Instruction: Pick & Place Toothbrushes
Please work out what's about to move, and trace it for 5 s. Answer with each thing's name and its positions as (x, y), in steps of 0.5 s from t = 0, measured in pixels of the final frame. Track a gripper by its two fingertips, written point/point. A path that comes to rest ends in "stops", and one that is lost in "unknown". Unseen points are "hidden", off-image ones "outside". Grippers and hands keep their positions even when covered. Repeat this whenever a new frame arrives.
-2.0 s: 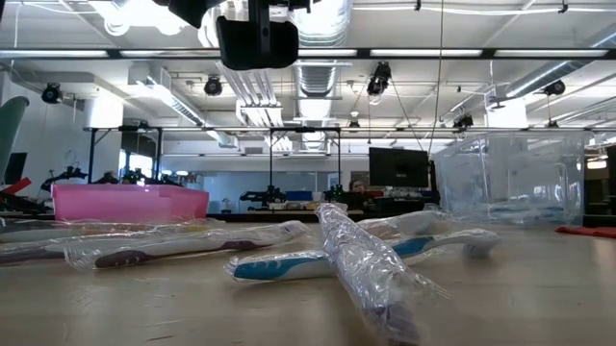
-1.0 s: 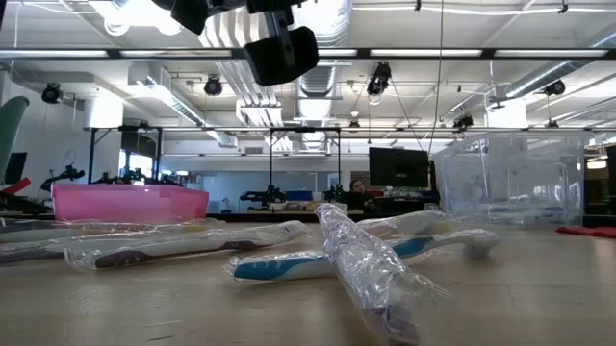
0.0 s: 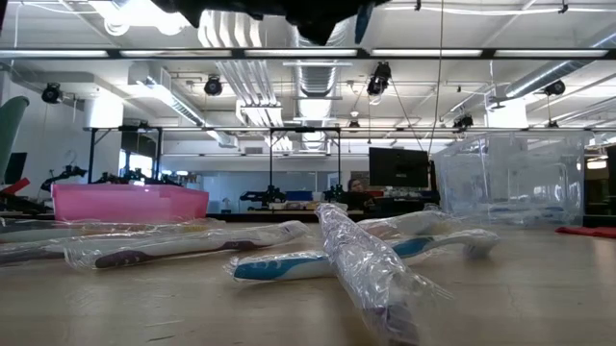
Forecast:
wrapped blue and white toothbrush: (367, 8) (372, 2) (372, 2) (372, 2) (373, 1) (374, 1) (386, 0) (403, 2) (431, 46) (455, 83) (475, 111)
robot's left gripper: outside outside outside outside outside outside outside (302, 92)/(302, 96) (294, 114)/(297, 114) (287, 127)/(291, 126) (287, 127)/(291, 126)
robot's right gripper: outside outside outside outside outside outside outside outside (410, 36)/(411, 36) (454, 91)/(455, 91) (483, 124)/(484, 123)

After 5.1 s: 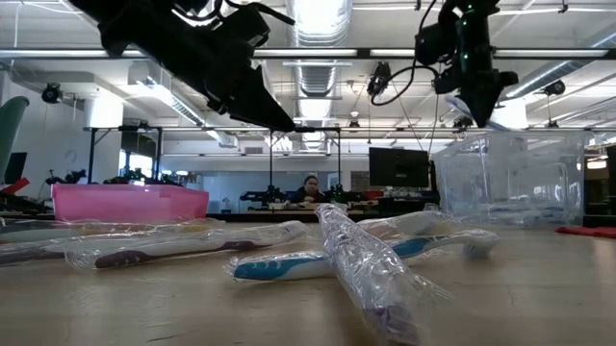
wrapped blue and white toothbrush: (478, 116) (495, 136) (506, 158) (509, 182) (512, 207) stops
robot's left gripper: (287, 127)/(291, 126) (281, 137)/(284, 137) (281, 137)/(285, 136) (280, 137)/(285, 136) (280, 138)/(285, 136) (280, 138)/(285, 136) (280, 138)/(285, 136) (280, 138)/(285, 136) (215, 135)/(211, 138) (174, 125)/(162, 128) (172, 130)/(161, 131)
robot's right gripper: (484, 127)/(484, 127) (494, 144)/(495, 144) (508, 160)/(509, 160) (508, 167)/(511, 166) (506, 167)/(514, 165) (495, 146)/(503, 142) (453, 91)/(458, 90) (410, 39)/(412, 39) (371, 51)/(372, 51) (358, 59)/(358, 59) (360, 54)/(360, 54)

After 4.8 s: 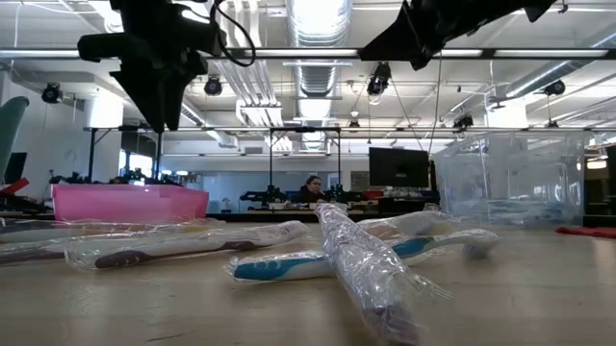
wrapped purple and white toothbrush: (196, 244) (196, 244) (196, 244) (196, 244) (197, 244) (213, 244) (214, 243) (214, 243) (214, 243) (216, 243) (220, 243)
robot's left gripper: (172, 127)/(159, 130) (195, 124)/(184, 119) (203, 169)/(202, 155) (211, 188)/(214, 175) (224, 240)/(230, 233) (241, 259)/(247, 254) (267, 151)/(270, 144) (247, 181)/(255, 168) (240, 220)/(249, 208) (240, 247)/(250, 236) (248, 265)/(257, 260)
robot's right gripper: (359, 56)/(359, 56) (361, 52)/(361, 52) (368, 57)/(368, 57) (385, 53)/(385, 53) stops

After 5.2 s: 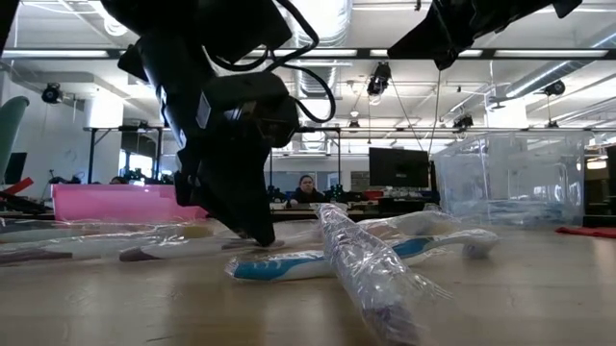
wrapped purple and white toothbrush: (221, 243) (263, 212) (283, 123) (288, 21) hidden hidden hidden (377, 2) stops
wrapped orange and white toothbrush: (400, 226) (411, 226) stops
robot's left gripper: (252, 263)/(258, 260) (290, 232)/(291, 230) (310, 129)/(312, 129) outside outside outside outside outside outside outside (264, 10)/outside
robot's right gripper: (388, 55)/(388, 55) (388, 56)/(388, 56) (388, 56)/(388, 56) (379, 23)/(378, 23) outside outside outside outside outside outside outside

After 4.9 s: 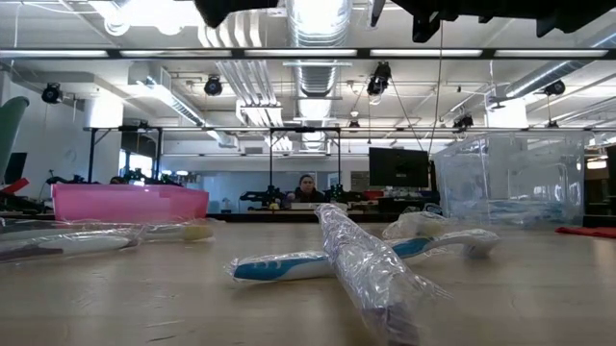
robot's left gripper: (278, 2)/outside (234, 2)/outside outside outside outside outside (227, 5)/outside (227, 14)/outside stops

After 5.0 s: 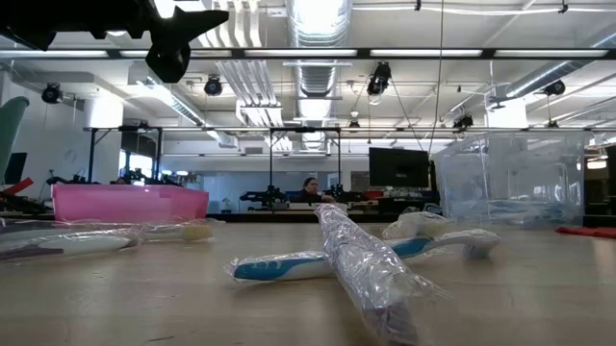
wrapped orange and white toothbrush: (416, 226) (416, 226) (416, 226) (416, 226) (416, 226) (416, 226) (417, 226) (418, 225) (420, 225) (378, 89) (347, 41)
robot's left gripper: (227, 15)/outside (227, 15)/outside (227, 10)/outside (228, 14)/outside (232, 19)/outside (235, 30)/(229, 8) (237, 34)/(231, 14) (236, 36)/(231, 16) stops
robot's right gripper: outside outside (502, 20)/(505, 23) (448, 84)/(448, 85) (448, 102)/(423, 96) (407, 117)/(384, 108) (411, 199)/(376, 188) (424, 246)/(392, 239) (422, 247)/(413, 245) (403, 135)/(400, 135) (348, 58)/(347, 58)

